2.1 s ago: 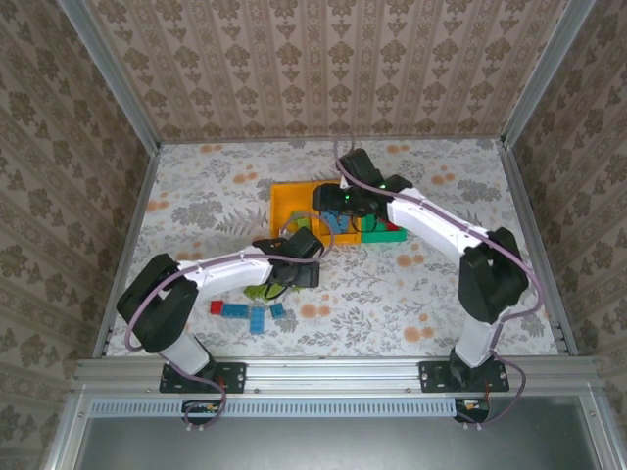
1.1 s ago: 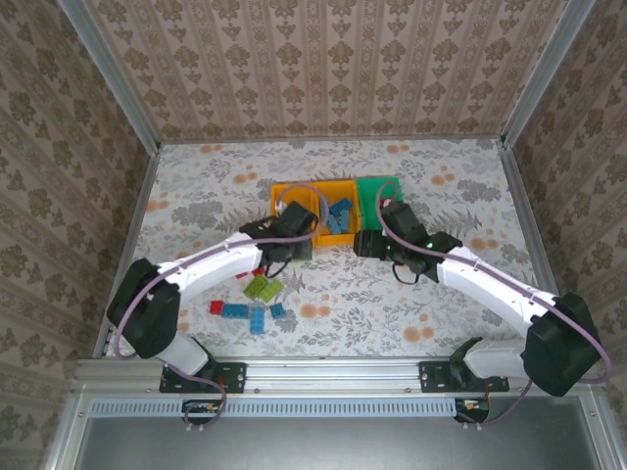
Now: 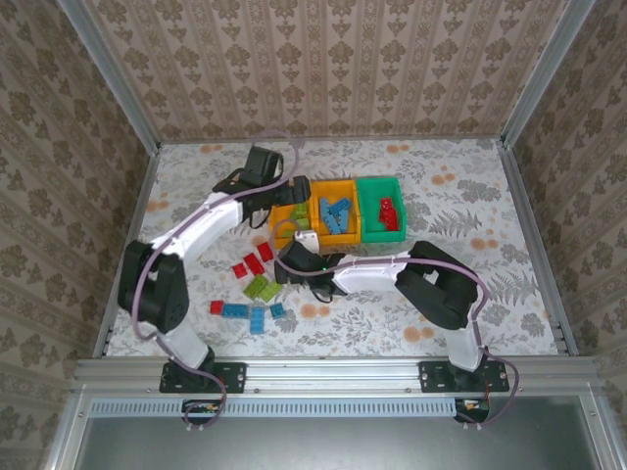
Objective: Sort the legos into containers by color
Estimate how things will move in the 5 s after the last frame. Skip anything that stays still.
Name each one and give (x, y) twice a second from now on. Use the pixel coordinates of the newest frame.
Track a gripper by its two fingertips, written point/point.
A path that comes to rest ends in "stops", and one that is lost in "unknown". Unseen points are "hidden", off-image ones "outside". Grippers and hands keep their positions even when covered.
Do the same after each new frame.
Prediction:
long lime green brick: (256, 287) (256, 287) (256, 287) hidden hidden hidden hidden hidden hidden (282, 210) (283, 211)
robot's left gripper: (270, 195)/(302, 190) (233, 224)/(267, 216) (218, 256)/(251, 244) (229, 281)/(262, 271) (239, 287)/(267, 282) (242, 290)/(266, 287) (246, 287)/(264, 285) (252, 284)/(262, 283) (258, 250)/(267, 249) (272, 202)/(281, 201) (258, 191)/(290, 186)
robot's right gripper: (284, 266)/(317, 262) (290, 258)/(312, 255) (292, 262)/(311, 258) (289, 220)/(307, 217) (281, 213)/(301, 210) (284, 213)/(310, 210) (291, 211)/(319, 209) (306, 209)/(333, 209) (313, 229)/(341, 229) (307, 248)/(332, 252) (287, 256)/(311, 264)

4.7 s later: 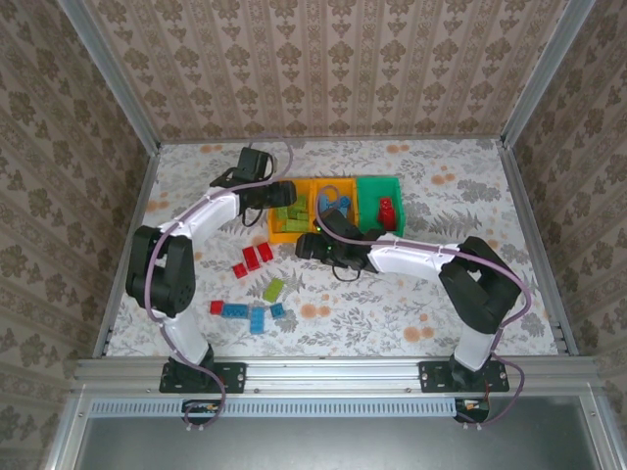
long lime green brick: (273, 290) (273, 290) (273, 290) (273, 290) (279, 291) (293, 283) (299, 278) (297, 282) (296, 283) (301, 269) (298, 229)
robot's left gripper: (269, 198)/(290, 195) (237, 186)/(270, 178) (205, 222)/(238, 210) (196, 233)/(229, 221) (189, 241)/(222, 228) (190, 246)/(223, 233) (190, 248)/(223, 234) (190, 251)/(223, 237) (191, 253)/(224, 239) (192, 258)/(224, 245) (201, 269)/(233, 257)
robot's right gripper: (302, 249)/(326, 255) (270, 262)/(295, 269) (271, 278)/(295, 284) (271, 281)/(292, 286) (276, 284)/(289, 286) (299, 271)/(311, 273) (298, 271)/(320, 276) (294, 270)/(316, 277) (293, 279)/(309, 284) (301, 270)/(309, 272) (298, 217)/(305, 219)

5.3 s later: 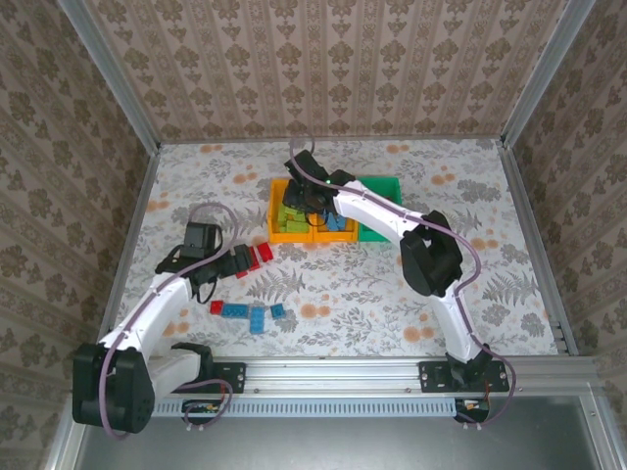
small blue brick: (277, 310) (277, 310) (277, 310) hidden hidden hidden hidden hidden (345, 200) stops
robot's left gripper: (212, 268)/(244, 258) (218, 272)/(250, 264) (197, 279)/(229, 263) (196, 280)/(227, 263) (195, 279)/(227, 263) (195, 279)/(226, 263) (212, 283)/(246, 272) (235, 309)/(269, 303) (243, 321)/(273, 317) (266, 307)/(277, 306) (315, 213)/(325, 213)
robot's right gripper: (291, 199)/(301, 202) (280, 197)/(304, 204) (281, 269)/(306, 264) (272, 309)/(295, 299) (272, 315)/(293, 303) (279, 311)/(289, 305) (325, 227)/(335, 226) (328, 203)/(348, 201) (339, 188)/(367, 190) (370, 185)/(398, 191) (390, 217)/(420, 223)

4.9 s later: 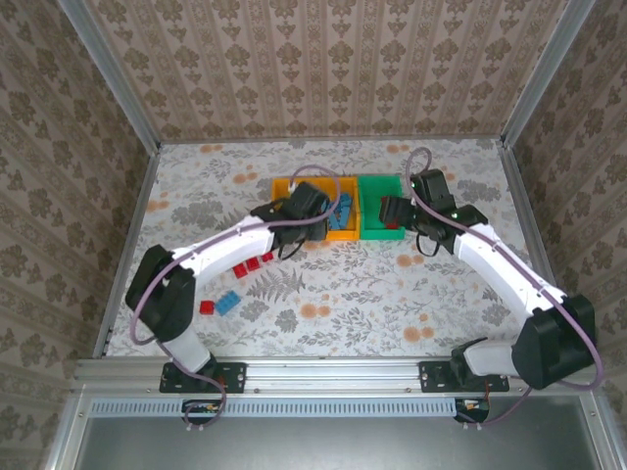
long blue brick: (227, 303) (227, 303) (227, 303) (227, 303) (227, 304) (226, 305) (226, 305) (227, 304) (233, 301) (240, 298) (242, 298)
robot's left gripper: (309, 227)/(319, 227) (327, 203)/(342, 203) (295, 212)/(329, 216) (233, 265)/(267, 275) (212, 293)/(248, 297) (210, 303)/(244, 301) (215, 300)/(247, 301) (219, 299)/(247, 301) (228, 293)/(252, 297) (243, 280)/(266, 284) (235, 289)/(259, 292)
robot's right gripper: (388, 210)/(417, 216) (395, 235)/(424, 241) (393, 237)/(422, 244) (388, 238)/(419, 242) (387, 232)/(419, 234) (389, 230)/(420, 233) (390, 230)/(421, 234) (391, 229)/(422, 234) (393, 229)/(424, 234) (397, 231)/(428, 236) (398, 231)/(429, 237)

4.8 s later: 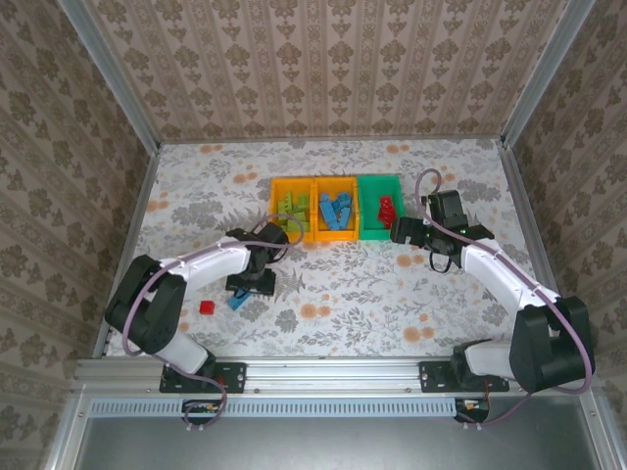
long blue brick: (239, 299) (247, 298) (255, 298) (305, 243) (338, 204) stops
robot's left gripper: (238, 287)/(262, 290) (233, 294)/(257, 297) (246, 297)/(254, 298) (308, 230)/(315, 230) (331, 200)/(339, 200) (318, 191)/(349, 190) (212, 239)/(248, 228) (190, 316)/(218, 289) (194, 330)/(212, 297) (200, 319)/(211, 292) (201, 319)/(211, 299)
robot's right gripper: (397, 231)/(429, 236) (398, 231)/(429, 237) (398, 230)/(429, 236) (400, 231)/(431, 237) (400, 245)/(428, 251) (369, 258)/(395, 256) (295, 263)/(320, 252) (279, 258)/(303, 247) (278, 261)/(303, 251) (281, 264)/(306, 254) (282, 265)/(307, 255)

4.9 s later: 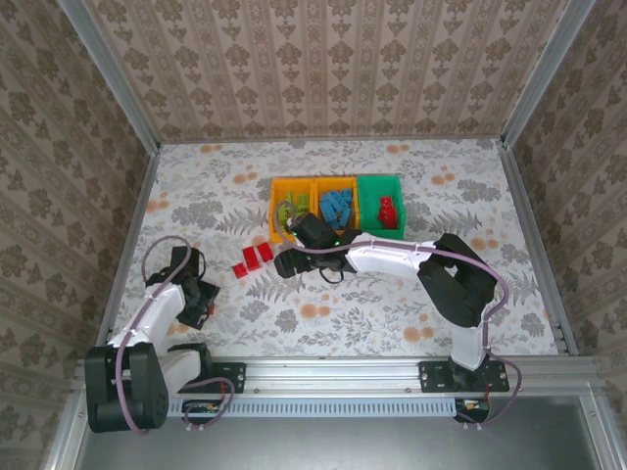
small red brick: (208, 308) (206, 310) hidden hidden hidden (369, 218) stops
robot's left gripper: (201, 319)/(211, 298) (202, 318)/(207, 307) (230, 257)/(238, 249) (330, 189)/(339, 187) (366, 193)/(378, 192) (348, 195)/(380, 196) (238, 222)/(270, 211) (200, 265)/(229, 245) (195, 274)/(222, 252) stops
robot's right gripper: (282, 265)/(306, 255) (284, 264)/(309, 255) (319, 244)/(346, 239) (397, 232)/(425, 240) (407, 242)/(435, 252) (396, 244)/(423, 252) (312, 252)/(338, 246) (266, 249)/(289, 241) (257, 258)/(279, 247) (262, 255)/(275, 248) (265, 259)/(273, 254)

